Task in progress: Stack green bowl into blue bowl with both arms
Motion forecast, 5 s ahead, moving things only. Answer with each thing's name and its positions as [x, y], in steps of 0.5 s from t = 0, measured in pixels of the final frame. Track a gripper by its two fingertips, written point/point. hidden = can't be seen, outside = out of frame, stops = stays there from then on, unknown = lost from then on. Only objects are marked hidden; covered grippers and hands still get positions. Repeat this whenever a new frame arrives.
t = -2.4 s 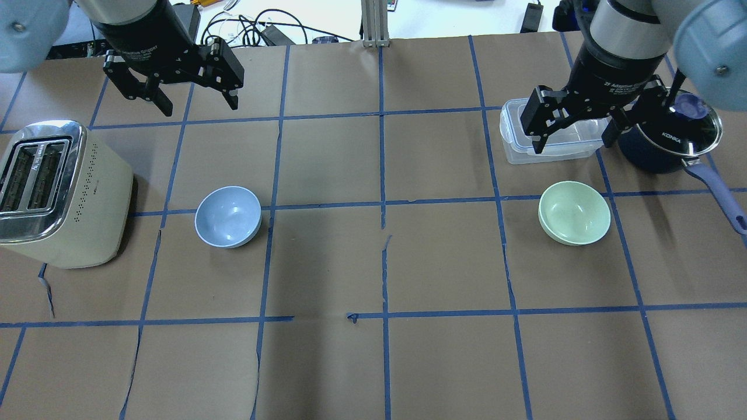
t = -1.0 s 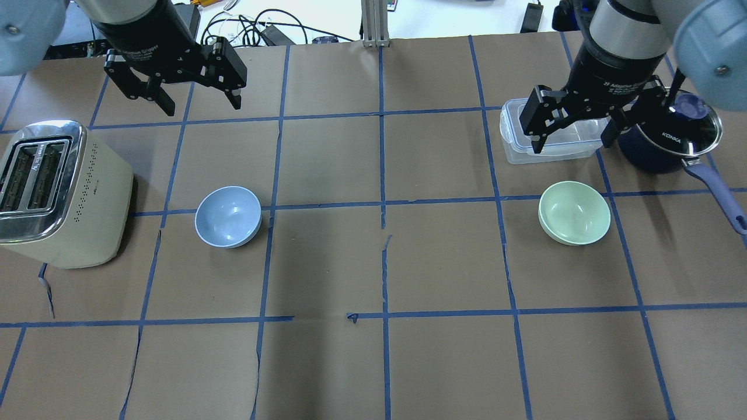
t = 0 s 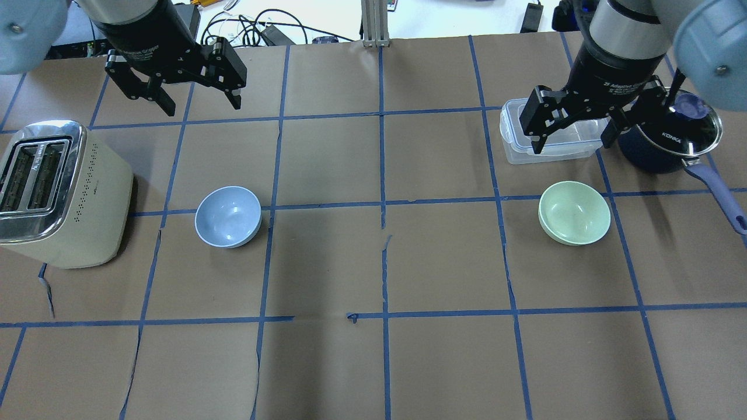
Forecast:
blue bowl: [228, 217] [228, 217] [228, 217] [228, 217] [228, 217] [243, 202] [309, 199] [358, 209] [385, 219] stops
green bowl: [574, 213] [574, 213] [574, 213] [574, 213] [574, 213] [574, 213] [574, 213] [580, 214] [584, 208] [579, 183] [525, 169]
robot's left gripper: [173, 113]/[234, 108] [163, 136]/[218, 133] [161, 175]/[206, 175] [173, 203]/[213, 203] [191, 215]/[217, 215] [214, 208]/[216, 208] [275, 197]/[276, 197] [341, 215]/[343, 214] [356, 225]/[358, 224] [335, 203]/[358, 198] [256, 149]/[305, 148]
robot's right gripper: [538, 147]/[602, 141] [539, 147]/[602, 142] [555, 150]/[617, 148] [554, 164]/[609, 165] [537, 191]/[584, 187] [527, 217]/[571, 213] [528, 227]/[566, 223] [546, 225]/[551, 225] [552, 210]/[554, 210] [545, 182]/[547, 182] [485, 157]/[488, 157]

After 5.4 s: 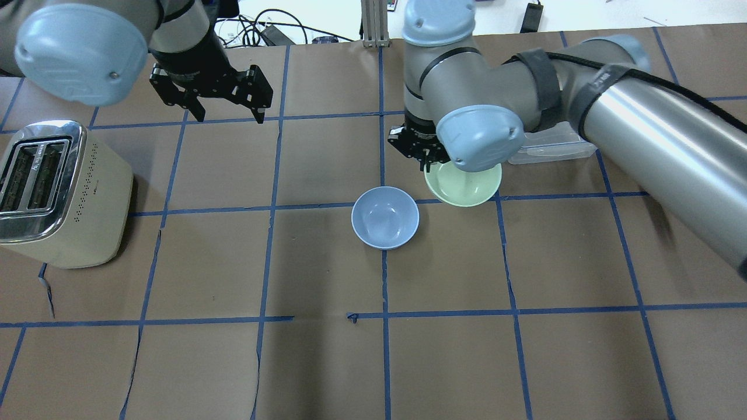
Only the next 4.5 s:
green bowl: [462, 171] [409, 193] [392, 207] [387, 212] stops
robot's left gripper: [200, 116]/[255, 118] [188, 115]/[244, 115] [190, 120]/[245, 119] [191, 122]/[246, 122] [192, 125]/[247, 125] [191, 122]/[247, 121] [184, 118]/[241, 116] stops
robot's right gripper: [419, 168]/[421, 168] [376, 183]/[378, 184] [361, 201]/[363, 201] [351, 197]/[362, 201] [376, 151]/[417, 165] [440, 123]/[492, 129] [513, 135]/[572, 131] [527, 146]/[587, 142] stops

